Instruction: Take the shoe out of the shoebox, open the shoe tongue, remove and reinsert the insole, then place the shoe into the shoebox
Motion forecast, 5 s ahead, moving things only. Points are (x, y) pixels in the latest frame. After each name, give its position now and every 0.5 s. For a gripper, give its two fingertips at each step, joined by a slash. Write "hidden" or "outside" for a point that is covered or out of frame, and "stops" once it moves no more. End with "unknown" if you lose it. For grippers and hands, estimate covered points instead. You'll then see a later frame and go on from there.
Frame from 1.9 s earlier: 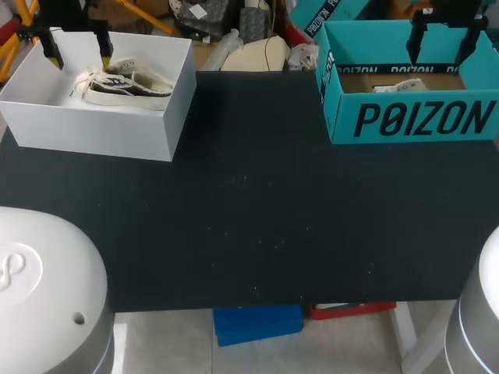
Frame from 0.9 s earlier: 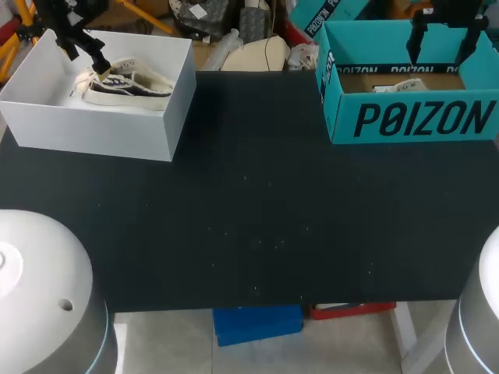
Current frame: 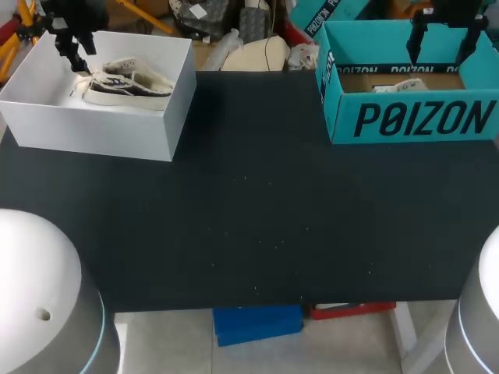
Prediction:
robot's left gripper: (91, 56)/(88, 75) (113, 61)/(105, 76) (126, 78)/(120, 86) (126, 85)/(121, 91) (123, 90)/(119, 96) (120, 92)/(116, 100) (124, 93)/(122, 101) (118, 80)/(114, 97) (112, 67)/(104, 91) (114, 77)/(109, 88) (120, 81)/(114, 92)

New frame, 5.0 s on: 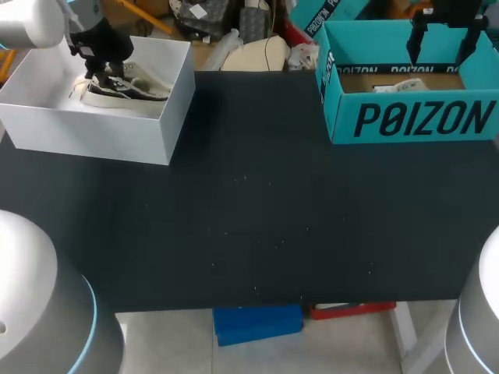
black and white canvas shoe: (122, 89) (122, 89) (122, 89) (123, 73) (125, 57) (138, 48) (178, 72) (218, 122) (244, 169) (258, 196) (257, 200)
robot's left gripper: (120, 81)/(114, 92) (121, 88)/(116, 97) (124, 96)/(120, 103) (125, 101)/(125, 101) (123, 80)/(123, 80) (136, 49)/(136, 50) (188, 71)/(188, 72) (224, 128)/(224, 129) (252, 183)/(252, 184) (265, 208)/(265, 209) (275, 190)/(272, 216)

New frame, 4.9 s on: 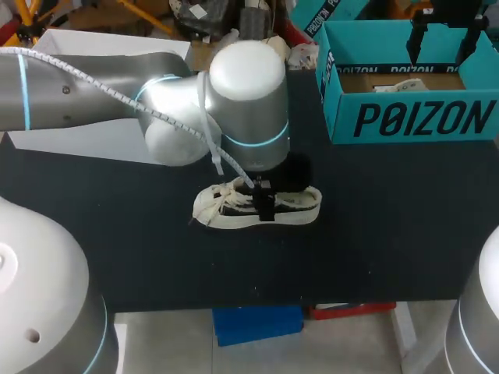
robot's left gripper: (272, 199)/(270, 219) (256, 155)/(247, 189) (198, 141)/(188, 176) (188, 142)/(178, 178) stops
robot's right gripper: (414, 65)/(454, 64) (414, 65)/(454, 64) (414, 65)/(454, 64) (382, 51)/(419, 46) (308, 93)/(338, 75) (316, 100)/(328, 73) (317, 101)/(328, 75) (300, 152)/(302, 117) (310, 175)/(309, 143) (313, 178)/(313, 145) (322, 197)/(320, 164)

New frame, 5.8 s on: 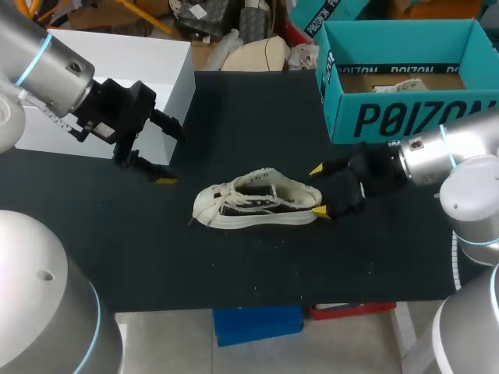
robot's left gripper: (187, 143)/(177, 178) (187, 143)/(177, 178) (187, 143)/(177, 178) (187, 143)/(177, 178) (217, 140)/(220, 175) (225, 143)/(246, 166) (221, 140)/(246, 162) (225, 151)/(262, 170) (235, 167)/(276, 177) (245, 174)/(284, 186) (248, 181)/(284, 195)
robot's right gripper: (311, 211)/(310, 181) (303, 217)/(301, 186) (296, 220)/(295, 190) stops

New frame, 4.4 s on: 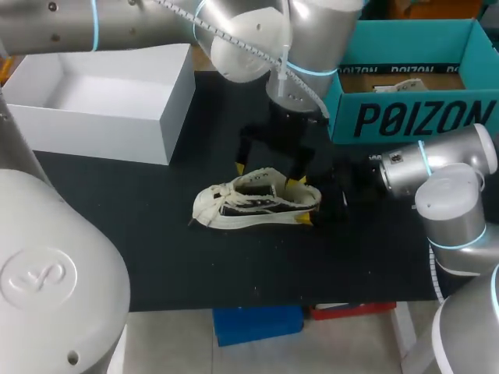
robot's left gripper: (244, 173)/(283, 184) (248, 180)/(284, 194) (245, 183)/(278, 199) (249, 189)/(260, 195) (260, 189)/(260, 190) (245, 179)/(246, 180) (214, 181)/(223, 185) (177, 181)/(214, 193) (172, 189)/(210, 198) (185, 180)/(224, 190) (233, 161)/(254, 170)

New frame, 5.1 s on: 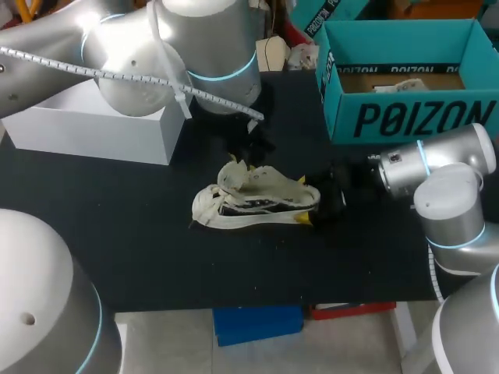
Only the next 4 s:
robot's left gripper: (242, 161)/(256, 168) (256, 164)/(256, 164) (253, 164)/(253, 164) (260, 163)/(260, 163) (266, 162)/(266, 162) (270, 173)/(270, 173) (266, 191)/(266, 191) (272, 205)/(272, 205) (273, 213)/(273, 213)

